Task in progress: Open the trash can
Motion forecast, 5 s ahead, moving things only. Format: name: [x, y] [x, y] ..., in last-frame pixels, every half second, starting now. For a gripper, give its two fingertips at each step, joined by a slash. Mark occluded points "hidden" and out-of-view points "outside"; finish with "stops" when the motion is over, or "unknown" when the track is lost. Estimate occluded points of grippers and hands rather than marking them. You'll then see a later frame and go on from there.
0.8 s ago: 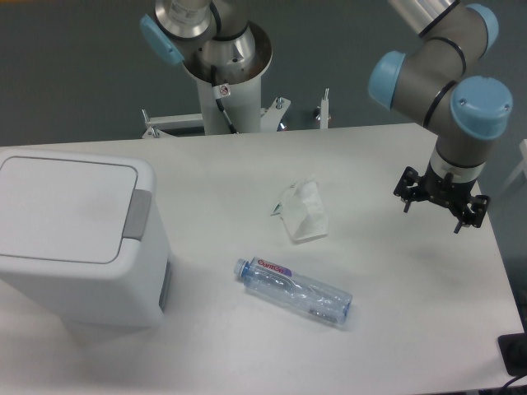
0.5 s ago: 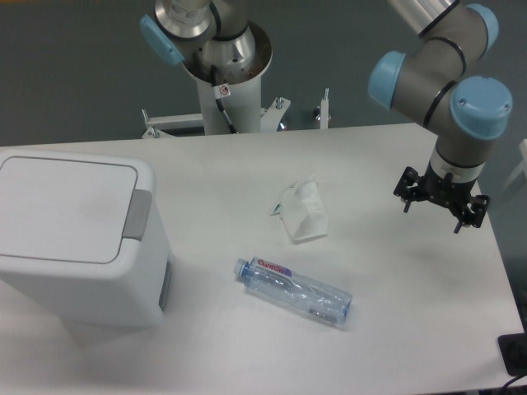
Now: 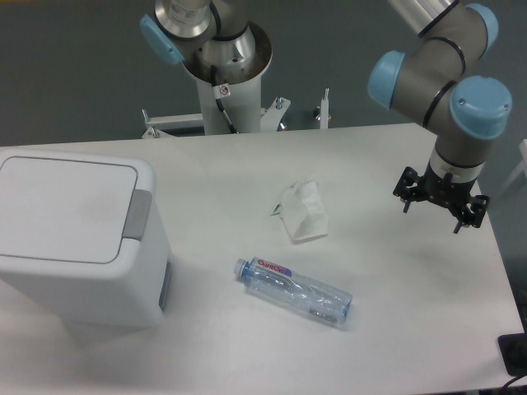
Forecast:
white trash can lid: [66, 209] [66, 209] [66, 209] [66, 209] [66, 209] [66, 209] [61, 205] [39, 189] [16, 173] [6, 184] [5, 187]
gripper: [457, 227]/[410, 209] [445, 223]/[399, 205] [439, 231]/[387, 223] [418, 228]/[361, 222] [338, 250]/[277, 240] [246, 247]/[184, 234] [204, 234]/[144, 217] [200, 233]/[140, 216] [206, 237]/[146, 222] [206, 237]/[146, 222] [220, 237]/[159, 223]

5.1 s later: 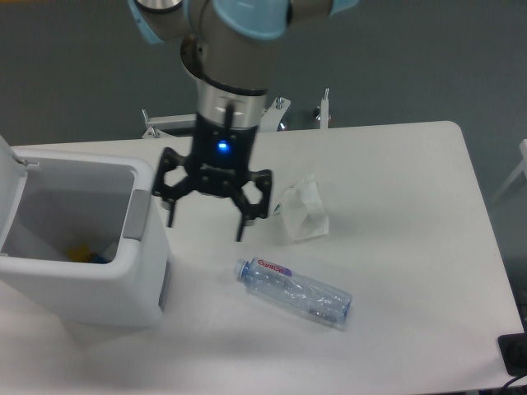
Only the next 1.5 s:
gripper: [228, 237]/[166, 224] [329, 263]/[268, 254] [415, 256]/[357, 251] [460, 247]/[407, 230]

